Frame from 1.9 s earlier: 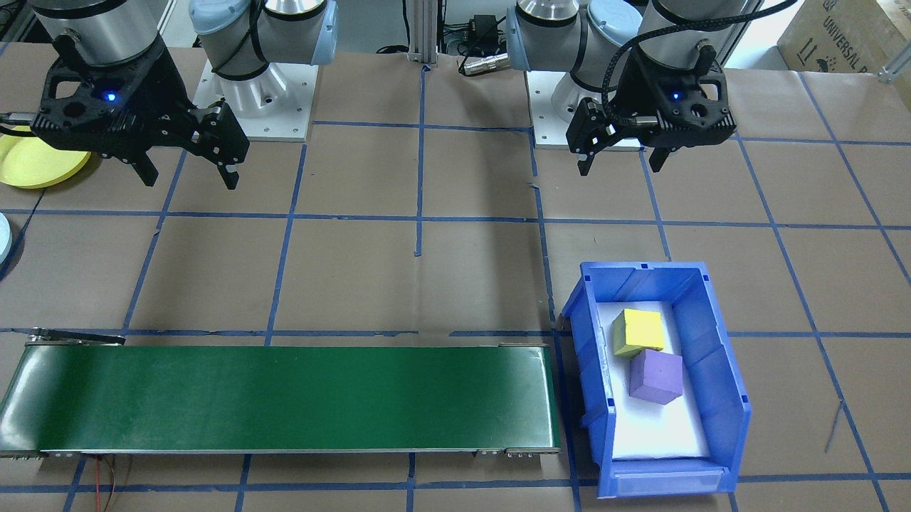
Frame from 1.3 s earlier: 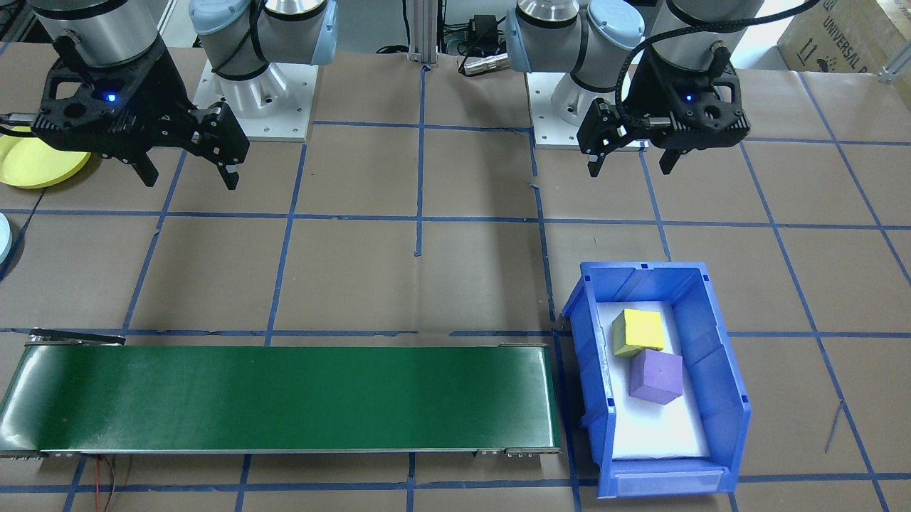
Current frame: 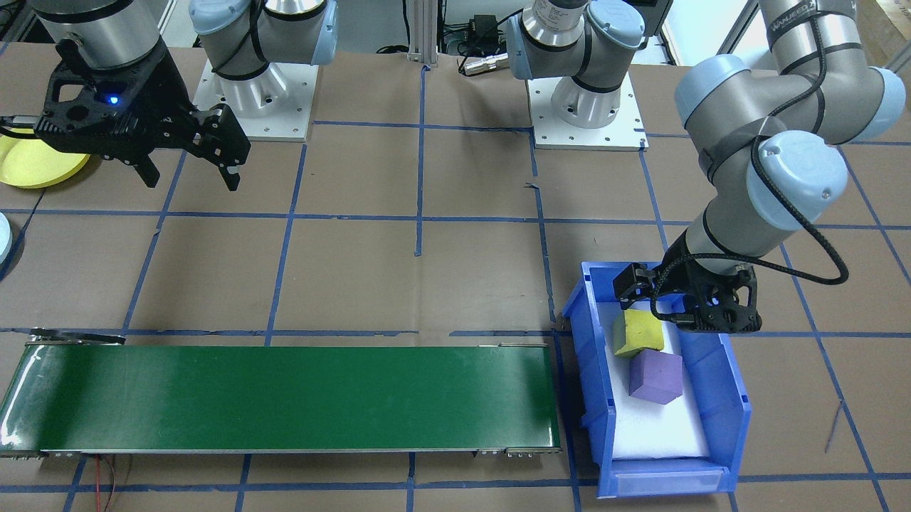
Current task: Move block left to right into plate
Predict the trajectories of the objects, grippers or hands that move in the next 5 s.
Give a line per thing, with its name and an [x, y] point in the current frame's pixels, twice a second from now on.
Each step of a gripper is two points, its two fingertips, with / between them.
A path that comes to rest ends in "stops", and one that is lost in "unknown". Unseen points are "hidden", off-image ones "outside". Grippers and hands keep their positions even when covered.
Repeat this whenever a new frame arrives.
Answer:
yellow block: [638, 333] [638, 333] [638, 333] [638, 333] [641, 325] [648, 311] [654, 297] [605, 307] [559, 332] [531, 361] [503, 390]
right gripper: [626, 309]/[688, 323] [623, 318]/[681, 333] [619, 325]/[675, 341] [614, 330]/[670, 343] [616, 321]/[671, 331] [623, 304]/[678, 308] [630, 287]/[684, 285] [583, 295]/[636, 292] [544, 314]/[599, 312] [526, 333]/[587, 334] [508, 353]/[575, 356]

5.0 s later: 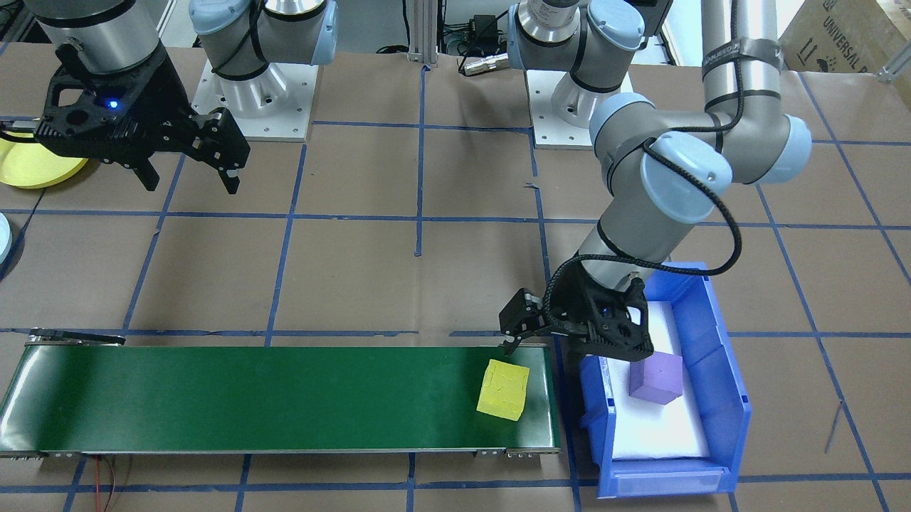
yellow block: [503, 390] [480, 390] [458, 390] [435, 390] [413, 390] [390, 390] [367, 390] [344, 390] [322, 390] [300, 390] [278, 390]
purple block: [656, 375] [656, 375] [656, 375] [656, 375] [656, 375] [657, 376] [657, 377] [651, 378] [605, 375] [559, 373] [525, 374]
left gripper: [152, 189]/[233, 192] [146, 190]/[227, 194] [140, 192]/[221, 196] [98, 209]/[174, 215] [41, 233]/[110, 240] [28, 261]/[91, 267] [15, 289]/[73, 294] [5, 315]/[58, 319] [13, 332]/[64, 334] [21, 349]/[70, 349] [27, 361]/[74, 360]
right gripper: [508, 353]/[575, 356] [562, 354]/[628, 364] [616, 355]/[681, 373] [633, 358]/[695, 378] [635, 363]/[693, 383] [636, 367]/[690, 385] [637, 372]/[686, 387] [631, 375]/[677, 387] [585, 372]/[631, 381] [538, 369]/[586, 374] [504, 370]/[553, 373]

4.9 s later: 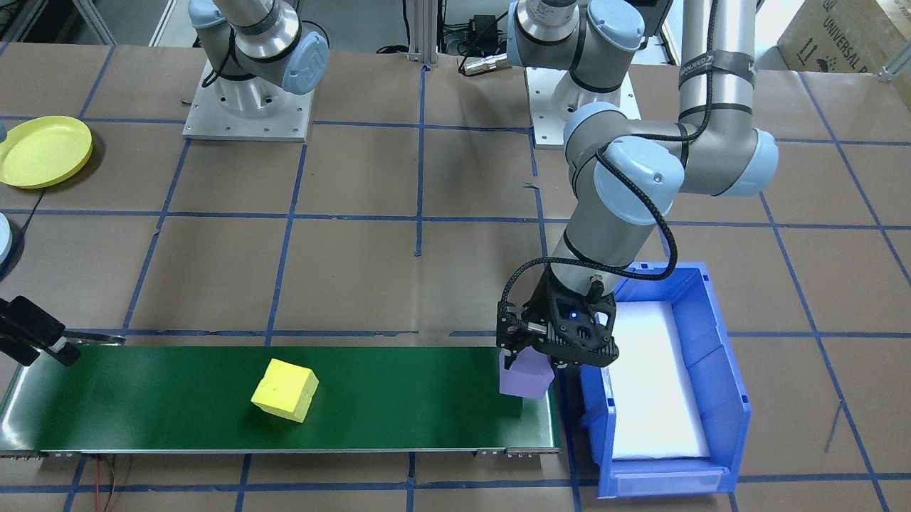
yellow block: [285, 390] [263, 390] [240, 390] [217, 390] [193, 390] [169, 390] [145, 390] [121, 390] [98, 390] [76, 390] [49, 385]
purple block: [527, 371] [522, 381] [507, 387] [486, 391] [464, 393] [442, 393] [419, 393] [395, 393] [372, 393] [349, 393] [327, 393]
left gripper: [27, 361]/[74, 360] [27, 361]/[74, 360] [29, 361]/[76, 359] [33, 360]/[80, 359] [33, 360]/[80, 359] [30, 361]/[77, 359] [30, 364]/[76, 363] [34, 375]/[80, 374] [38, 383]/[84, 385] [42, 389]/[89, 397] [17, 388]/[64, 394]
right gripper: [505, 367]/[554, 370] [501, 377]/[551, 380] [521, 335]/[578, 339] [558, 254]/[628, 261] [575, 209]/[651, 218] [579, 193]/[653, 201] [581, 180]/[655, 188] [582, 176]/[656, 185] [587, 171]/[661, 177] [595, 163]/[669, 165] [595, 163]/[669, 165]

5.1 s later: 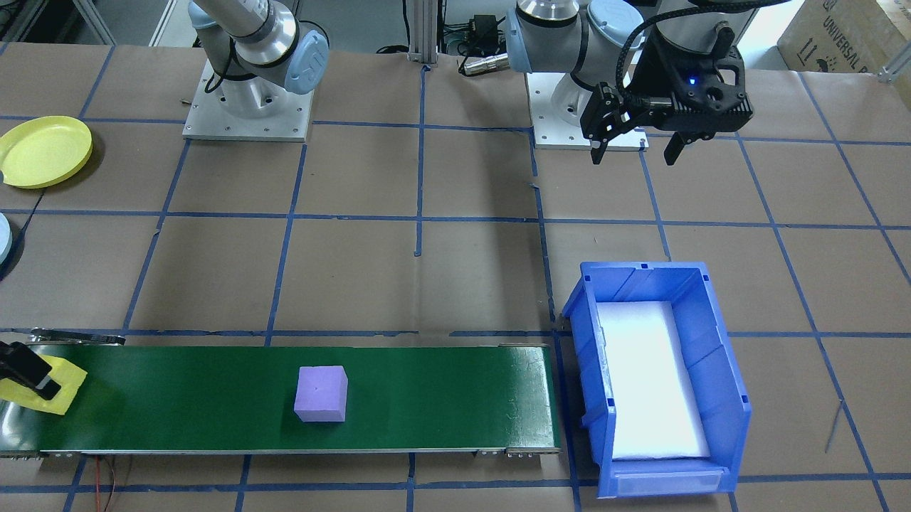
yellow block: [41, 384] [27, 301] [13, 218] [12, 159] [27, 139] [38, 137] stops
purple block: [320, 393] [298, 393] [276, 393] [253, 393] [229, 393] [206, 393] [182, 393] [158, 393] [135, 393] [120, 391] [104, 389]
left gripper: [9, 387]/[55, 393] [5, 303]/[35, 308] [2, 219]/[15, 224] [0, 161]/[12, 167] [0, 145]/[27, 151] [0, 145]/[26, 151] outside outside [0, 388]/[40, 391] [25, 386]/[67, 397] [50, 383]/[94, 403]

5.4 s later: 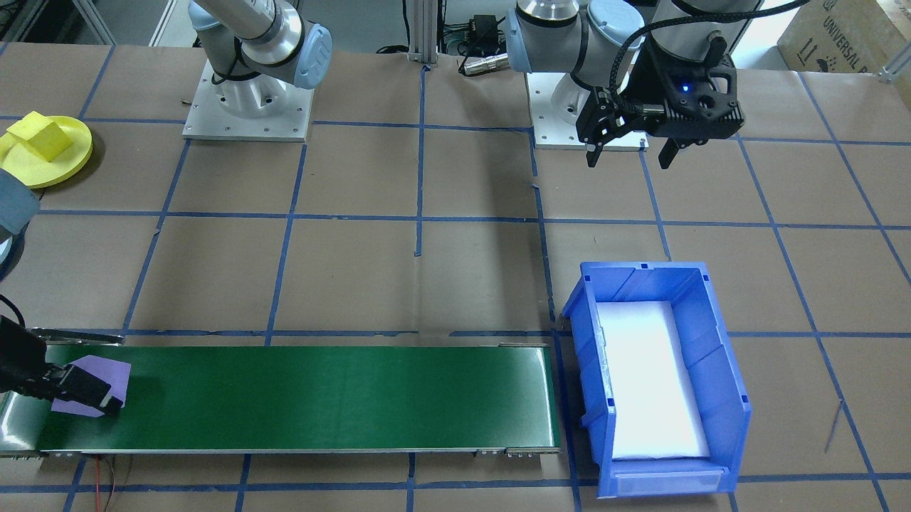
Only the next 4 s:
purple block: [91, 387] [64, 370] hidden hidden hidden hidden hidden hidden hidden
left gripper: [71, 381]/[117, 408] [45, 363]/[90, 390] outside outside outside outside [28, 208]/[100, 223] [65, 201]/[141, 212] [101, 194]/[183, 201]

